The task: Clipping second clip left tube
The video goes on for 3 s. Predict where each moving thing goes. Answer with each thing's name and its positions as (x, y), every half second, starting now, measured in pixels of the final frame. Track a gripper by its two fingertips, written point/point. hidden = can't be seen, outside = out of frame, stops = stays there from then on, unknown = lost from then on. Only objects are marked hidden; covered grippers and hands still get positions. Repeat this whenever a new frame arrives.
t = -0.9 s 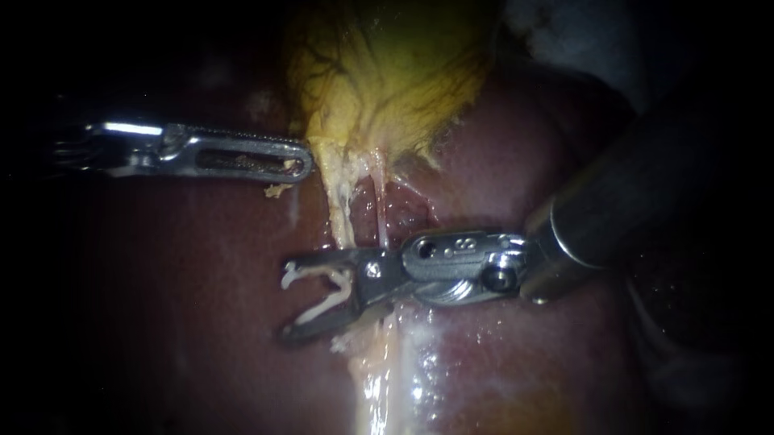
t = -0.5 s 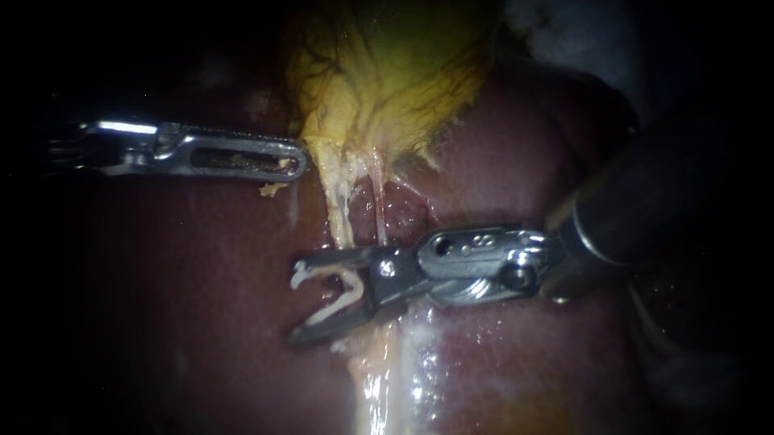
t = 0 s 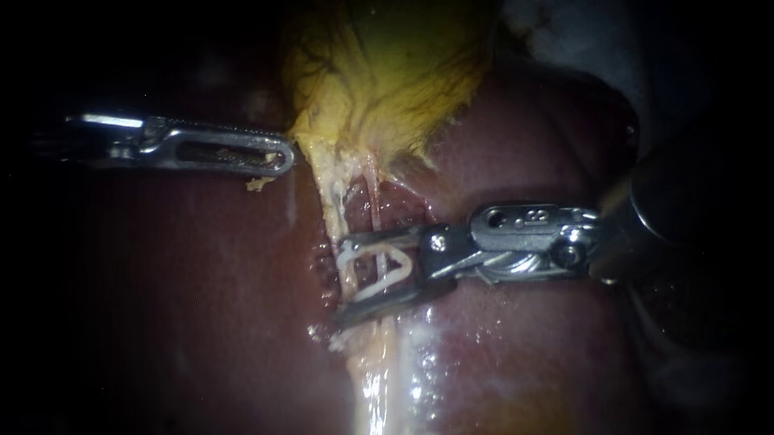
white surgical clip: (377, 268) (397, 276) (391, 277) (364, 294) (337, 317) (333, 315) (324, 326)
thick cream-colored tube: (339, 237) (339, 237) (339, 237) (333, 237) (319, 240) (317, 242) (324, 247)
right gripper: (342, 242)/(333, 321) (366, 253)/(359, 320) (359, 255)/(352, 317) (330, 286)/(329, 340) (301, 304)/(305, 359) (298, 303)/(301, 359) (288, 317)/(296, 371)

